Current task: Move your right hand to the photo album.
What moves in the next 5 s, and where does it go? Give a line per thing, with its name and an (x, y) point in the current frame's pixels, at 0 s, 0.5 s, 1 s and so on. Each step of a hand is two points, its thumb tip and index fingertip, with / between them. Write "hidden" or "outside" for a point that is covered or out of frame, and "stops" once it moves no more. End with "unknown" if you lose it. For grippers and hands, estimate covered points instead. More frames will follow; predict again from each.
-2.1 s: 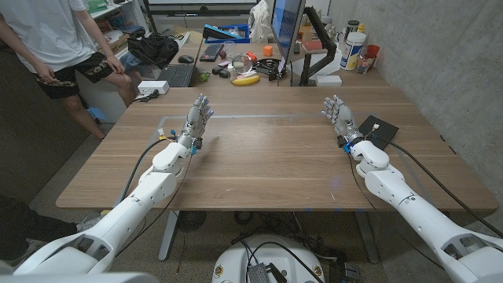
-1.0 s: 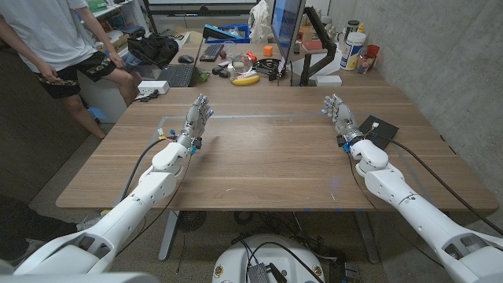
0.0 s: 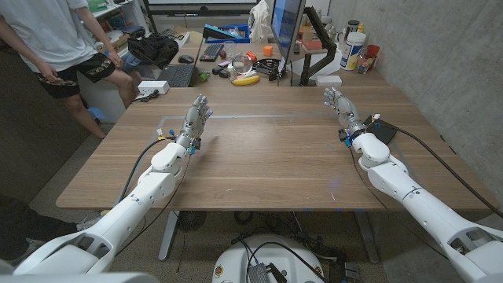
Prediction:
right robot hand: (325, 103)/(326, 90) (327, 98)/(328, 86) (330, 94)/(330, 82) (334, 91)/(333, 78) (337, 87)/(335, 75) (340, 83)/(338, 72) (344, 80)/(343, 68) (349, 78)/(347, 68) (351, 77)/(349, 68) (352, 74)/(351, 67) (354, 73)/(353, 67)
human hand on the left: (58, 75)/(59, 82) (61, 77)/(60, 82) (63, 77)/(63, 82) (67, 76)/(68, 81) (73, 74)/(74, 80) (79, 73)/(79, 79) stops
human hand on the right: (112, 63)/(118, 68) (105, 56)/(109, 62) (104, 51)/(108, 56) (105, 48)/(110, 54) stops

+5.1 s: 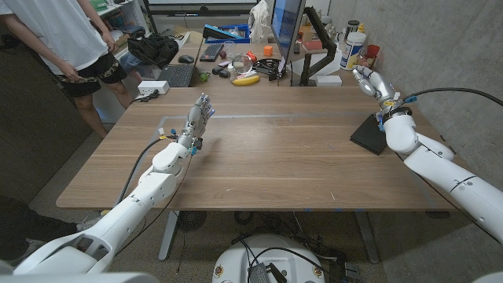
right robot hand: (354, 73)/(354, 68) (356, 74)/(356, 69) (358, 77)/(358, 72) (359, 81)/(359, 75) (360, 84)/(360, 79) (360, 87)/(361, 81) (360, 89)/(360, 83) (359, 92)/(360, 86) (357, 96)/(358, 89) (356, 99)/(357, 92) (356, 101)/(357, 94)

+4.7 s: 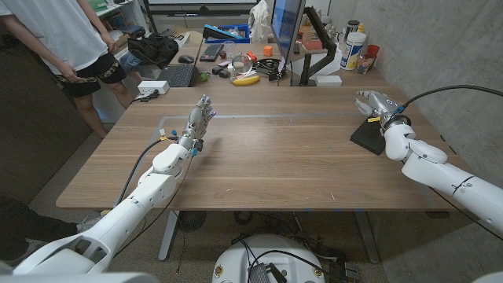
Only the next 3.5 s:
right robot hand: (356, 100)/(357, 93) (356, 102)/(357, 95) (355, 103)/(357, 96) (355, 106)/(356, 99) (355, 108)/(356, 101) (355, 110)/(357, 104) stops

